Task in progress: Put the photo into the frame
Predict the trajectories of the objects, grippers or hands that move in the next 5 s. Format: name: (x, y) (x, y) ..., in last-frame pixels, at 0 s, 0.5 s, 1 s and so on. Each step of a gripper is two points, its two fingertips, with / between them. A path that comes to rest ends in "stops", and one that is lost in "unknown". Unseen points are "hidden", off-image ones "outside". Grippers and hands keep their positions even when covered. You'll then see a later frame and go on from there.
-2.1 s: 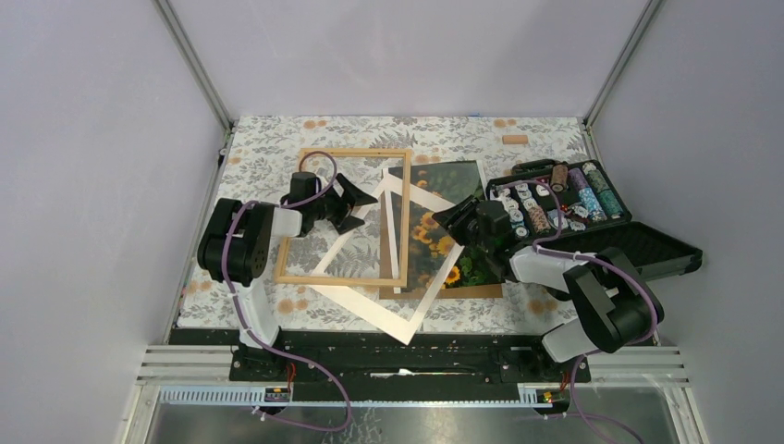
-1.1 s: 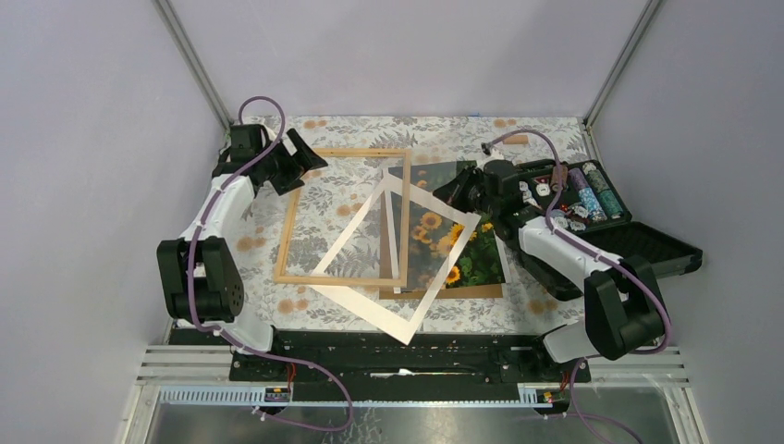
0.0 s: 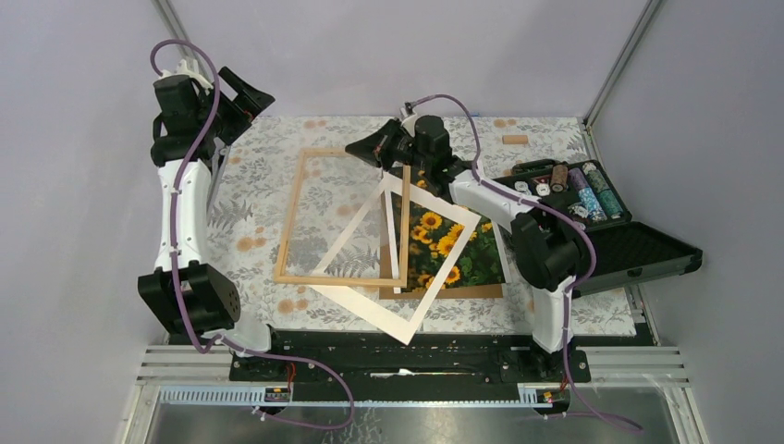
robot's left gripper: (249, 121)/(270, 97) (262, 139)/(283, 116) (270, 157)/(290, 134) (273, 180)/(290, 157) (280, 195)/(295, 172) (284, 195)/(298, 172) (286, 195)/(298, 171) stops
robot's right gripper: (348, 147)/(348, 147) (358, 171)/(358, 171) (364, 185)/(364, 185) (369, 186)/(369, 186) (372, 187)/(372, 187) (375, 190)/(375, 190) (375, 193)/(376, 196) (373, 192)/(373, 192) (371, 186)/(371, 186) stops

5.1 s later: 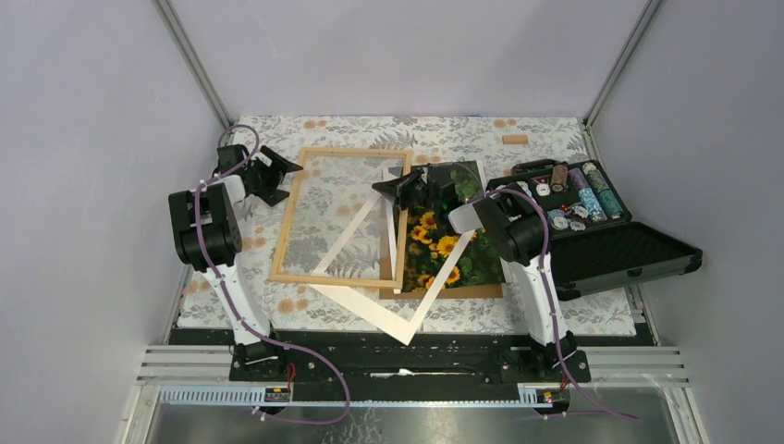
robot's left gripper: (290, 192)/(301, 168) (291, 192)/(302, 167) (291, 193)/(302, 168) (291, 193)/(302, 168) (292, 193)/(302, 168) (293, 194)/(305, 169) (291, 198)/(305, 174) (275, 200)/(297, 177) (273, 231)/(298, 209) stops
robot's right gripper: (374, 185)/(374, 185) (373, 183)/(373, 183) (372, 178)/(372, 178) (373, 192)/(375, 200) (374, 201)/(378, 210) (377, 212)/(381, 221) (377, 210)/(377, 211) (378, 211)/(378, 211) (378, 209)/(381, 220) (381, 217)/(382, 220) (380, 210)/(380, 210)

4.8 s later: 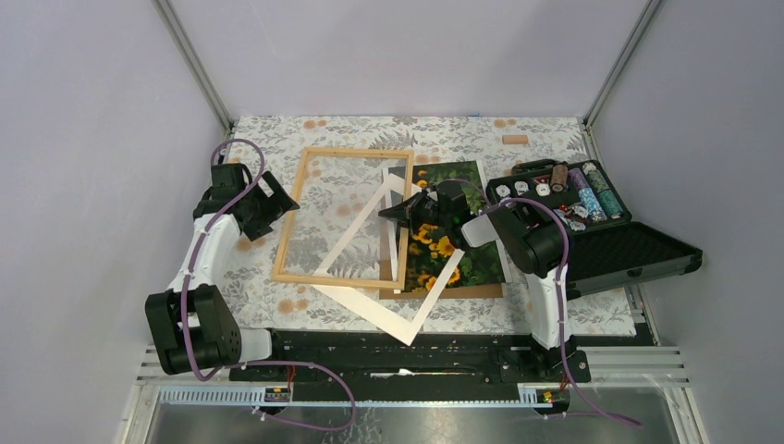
robot's left gripper: (271, 228)/(297, 206) (272, 229)/(298, 207) (273, 229)/(298, 207) (274, 227)/(298, 206) (276, 216)/(296, 191) (278, 214)/(298, 190) (282, 220)/(300, 195) (278, 216)/(298, 193) (279, 213)/(298, 189) (284, 218)/(308, 198) (276, 233)/(305, 217)
robot's right gripper: (380, 213)/(380, 213) (380, 208)/(380, 208) (380, 213)/(380, 213) (379, 218)/(379, 218) (380, 220)/(380, 220) (380, 221)/(380, 221) (379, 219)/(382, 224) (381, 218)/(390, 230) (394, 220)/(409, 226) (379, 226)/(392, 228) (385, 226)/(399, 229)

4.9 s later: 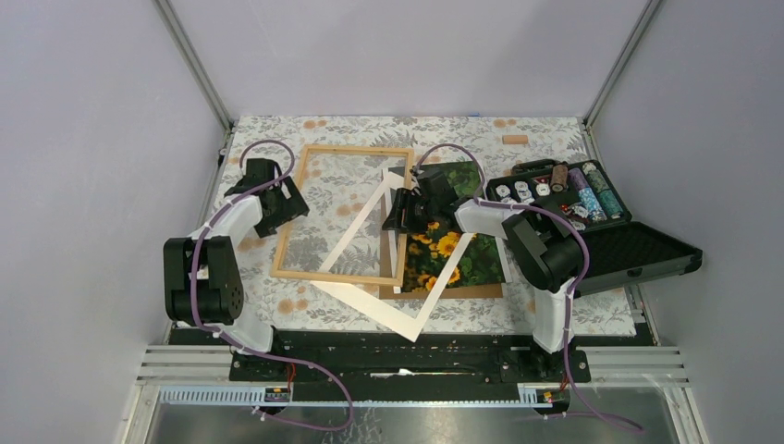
wooden picture frame: (347, 212) (347, 212) (347, 212) (347, 212) (347, 212) (347, 212) (347, 212) (347, 212) (348, 211) (346, 204) (306, 204)
clear glass pane: (347, 212) (347, 212) (347, 212) (347, 212) (347, 212) (347, 212) (347, 212) (347, 212) (348, 211) (346, 204) (306, 204)
robot's left gripper: (276, 230)/(304, 214) (282, 237)/(310, 221) (286, 238)/(314, 222) (288, 240)/(316, 225) (274, 207)/(297, 185) (337, 219)/(365, 208) (368, 251)/(394, 245) (384, 266)/(406, 265) (397, 257)/(413, 260) (389, 253)/(390, 253) (357, 242)/(358, 242)
robot's right gripper: (385, 227)/(398, 230) (385, 226)/(399, 229) (385, 225)/(399, 229) (385, 225)/(398, 229) (388, 215)/(407, 219) (414, 212)/(438, 216) (425, 263)/(451, 273) (437, 286)/(454, 296) (451, 270)/(465, 279) (450, 247)/(463, 254) (453, 237)/(474, 247)

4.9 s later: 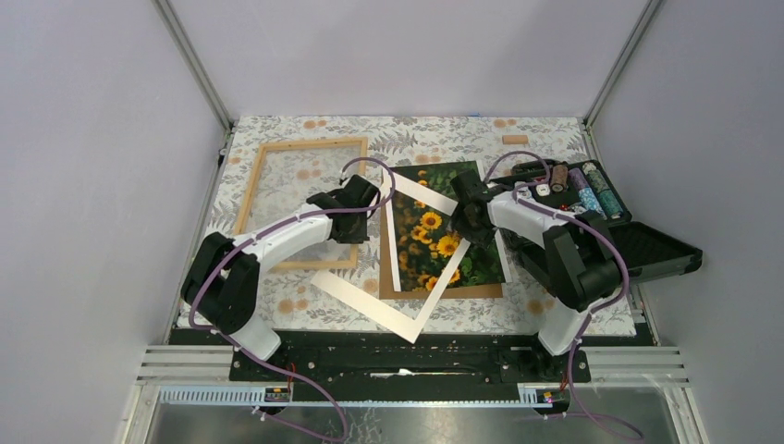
robot's left gripper: (355, 240)/(356, 240) (356, 253)/(357, 253) (352, 253)/(373, 254) (394, 301)/(411, 300) (387, 323)/(400, 321) (391, 324)/(403, 322) (392, 324)/(404, 321) (392, 324)/(403, 321) (391, 324)/(401, 322) (391, 324)/(402, 322) (385, 275)/(411, 274)
robot's right gripper: (454, 235)/(475, 246) (452, 245)/(466, 250) (455, 249)/(467, 254) (426, 289)/(453, 296) (417, 302)/(437, 311) (401, 322)/(418, 331) (409, 328)/(427, 338) (406, 314)/(418, 323) (416, 287)/(431, 298) (423, 246)/(433, 254) (434, 236)/(434, 236)

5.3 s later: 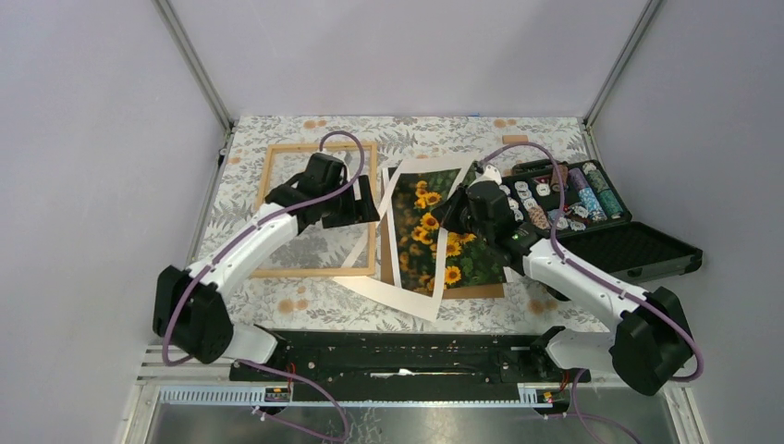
wooden picture frame: (316, 207) (318, 207) (320, 206) (319, 196) (333, 204) (349, 216) stops
white mat border: (407, 229) (409, 228) (410, 227) (415, 219) (460, 192) (473, 176) (433, 178) (425, 176) (423, 178) (420, 181) (387, 197)
clear glass pane: (316, 207) (318, 207) (320, 206) (319, 196) (333, 204) (349, 216) stops
robot's left gripper: (351, 222)/(379, 218) (369, 238)/(382, 237) (374, 238)/(379, 238) (364, 219)/(365, 220) (381, 237)/(382, 237) (397, 246)/(419, 240) (395, 198)/(415, 198) (442, 200)/(465, 197) (444, 198)/(456, 195) (422, 186)/(427, 182) (338, 190)/(343, 180)
robot's right gripper: (434, 211)/(434, 211) (438, 216)/(438, 216) (440, 213)/(440, 213) (439, 212)/(439, 212) (475, 156)/(475, 156) (463, 141)/(463, 141) (427, 150)/(427, 150) (427, 145)/(427, 145) (427, 146)/(430, 148) (419, 128)/(436, 135) (418, 118)/(449, 128)

